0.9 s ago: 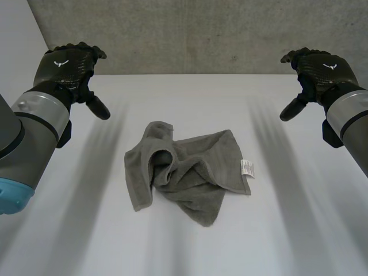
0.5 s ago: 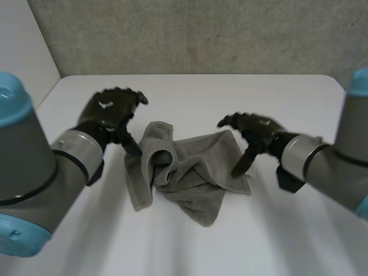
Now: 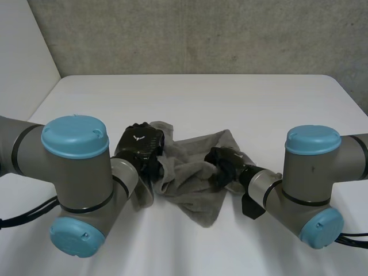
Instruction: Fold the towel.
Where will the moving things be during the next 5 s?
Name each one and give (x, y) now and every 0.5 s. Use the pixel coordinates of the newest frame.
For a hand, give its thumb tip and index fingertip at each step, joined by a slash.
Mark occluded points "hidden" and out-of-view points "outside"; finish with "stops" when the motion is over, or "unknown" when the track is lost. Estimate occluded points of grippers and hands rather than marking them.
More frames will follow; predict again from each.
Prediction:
gray towel: (188, 171) (194, 170) (185, 73) (187, 136) (187, 145) (190, 140) (189, 145) (188, 148) (192, 162) (193, 168) (194, 167)
left robot hand: (158, 176)/(160, 153) (136, 174)/(142, 147) (114, 58)/(118, 29) (112, 148)/(121, 127) (108, 173)/(117, 150) (91, 161)/(99, 136) (79, 164)/(87, 141) (82, 171)/(95, 145) (106, 197)/(124, 155) (120, 214)/(136, 170) (118, 209)/(129, 184)
right robot hand: (218, 183)/(207, 160) (253, 180)/(236, 163) outside (263, 151)/(246, 129) (273, 167)/(256, 145) (292, 159)/(274, 136) (300, 156)/(284, 136) (299, 159)/(283, 141) (301, 173)/(280, 155) (301, 179)/(280, 160) (298, 181)/(278, 164)

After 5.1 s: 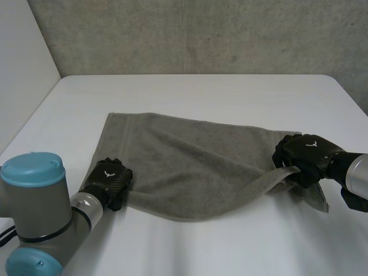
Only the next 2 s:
gray towel: (194, 167) (197, 160) (199, 153) (201, 156) (204, 152)
left robot hand: (117, 208)/(128, 187) (101, 184)/(112, 162) (82, 160)/(93, 140) (109, 140)/(118, 124) (119, 135)/(127, 118)
right robot hand: (297, 182)/(278, 164) (306, 172)/(286, 155) (318, 162)/(294, 143) (295, 142)/(275, 126) (286, 135)/(271, 120)

